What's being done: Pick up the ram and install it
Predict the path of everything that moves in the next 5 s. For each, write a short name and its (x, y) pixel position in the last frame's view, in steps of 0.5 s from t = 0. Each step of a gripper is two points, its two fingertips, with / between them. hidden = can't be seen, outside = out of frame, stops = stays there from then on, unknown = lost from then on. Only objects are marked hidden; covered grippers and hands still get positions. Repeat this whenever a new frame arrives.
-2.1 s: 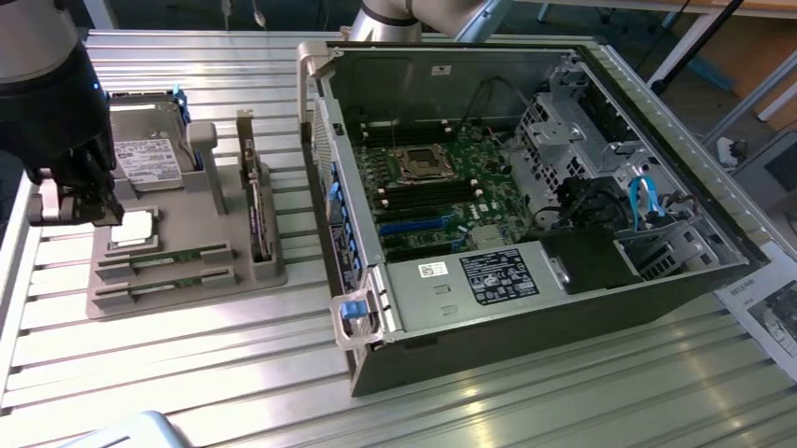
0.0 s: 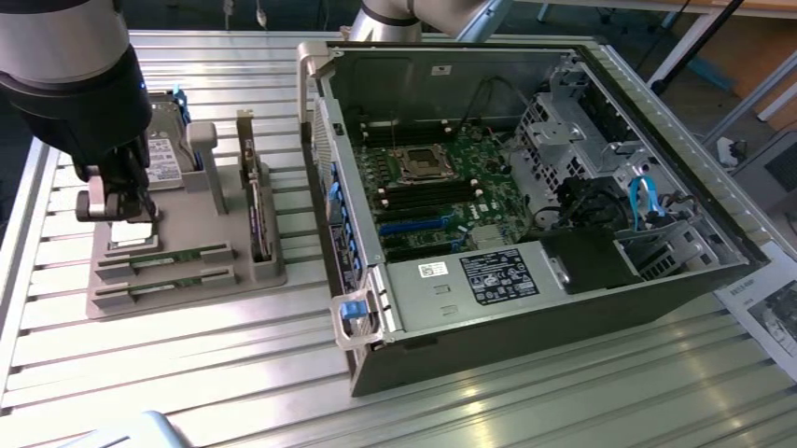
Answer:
gripper: (129, 224)/(128, 224) (128, 225)/(128, 225) (125, 229)/(125, 229) (123, 233)/(122, 233) (122, 234)/(122, 234) (123, 237)/(123, 237) (124, 246)/(124, 246) (125, 257)/(125, 258) (126, 265)/(126, 266) (128, 273)/(128, 273) (132, 280)/(132, 280)

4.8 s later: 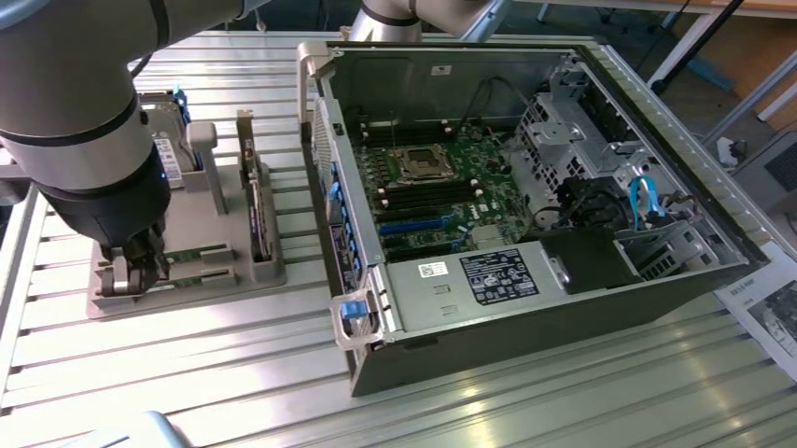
gripper: (130, 277)/(130, 277) (133, 283)/(133, 283) (133, 283)/(133, 283) (138, 276)/(129, 290) (141, 276)/(132, 291) (144, 276)/(135, 291) (145, 277)/(136, 292) (147, 281)/(139, 296) (149, 279)/(140, 293) stops

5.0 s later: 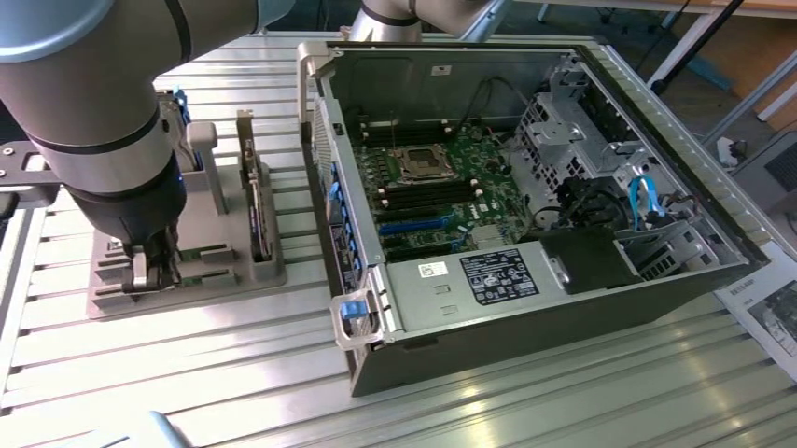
gripper: (152, 275)/(144, 289) (154, 278)/(146, 292) (156, 282)/(148, 296) (157, 283)/(149, 297) (157, 283)/(149, 297) (156, 284)/(149, 298) (157, 284)/(150, 298) (162, 284)/(156, 298) stops

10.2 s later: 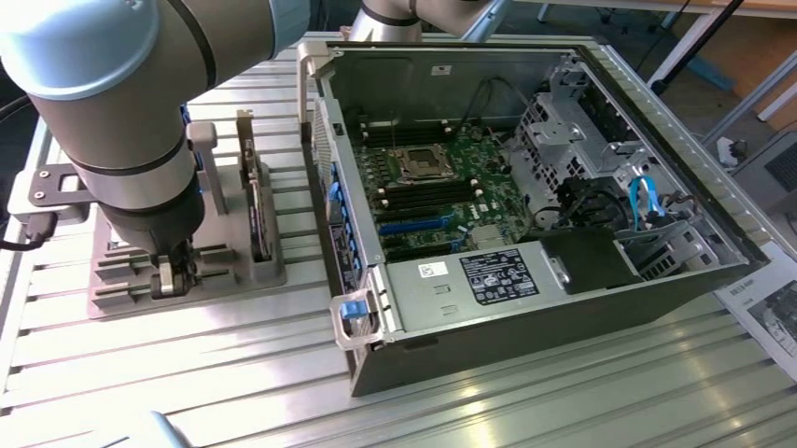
green RAM stick: (164, 286) (164, 286) (164, 286) (164, 285) (164, 285) (163, 282) (161, 279) (158, 274) (155, 269) (152, 264) (148, 259)
gripper: (166, 290)/(163, 297) (167, 291)/(163, 298) (167, 291)/(163, 298) (165, 293)/(165, 294) (165, 293)/(165, 294) (165, 292)/(164, 293) (163, 288)/(162, 289) (160, 283)/(160, 284) (158, 278)/(157, 279) (154, 269)/(153, 270) (151, 263)/(150, 264)

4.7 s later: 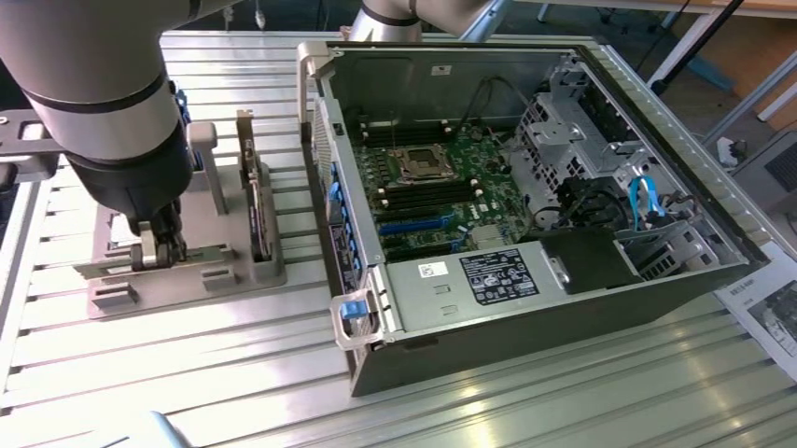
green RAM stick: (151, 263) (145, 256) (140, 249) (134, 241) (127, 232) (119, 222) (110, 211) (102, 201) (93, 190) (91, 186) (88, 182)
gripper: (152, 266)/(152, 268) (149, 260)/(148, 261) (144, 251)/(144, 252) (140, 242)/(139, 244) (133, 228)/(132, 230) (127, 216)/(126, 217) (119, 202)/(119, 203) (113, 190)/(112, 191) (108, 179)/(107, 180) (103, 170)/(102, 171) (102, 169)/(102, 170)

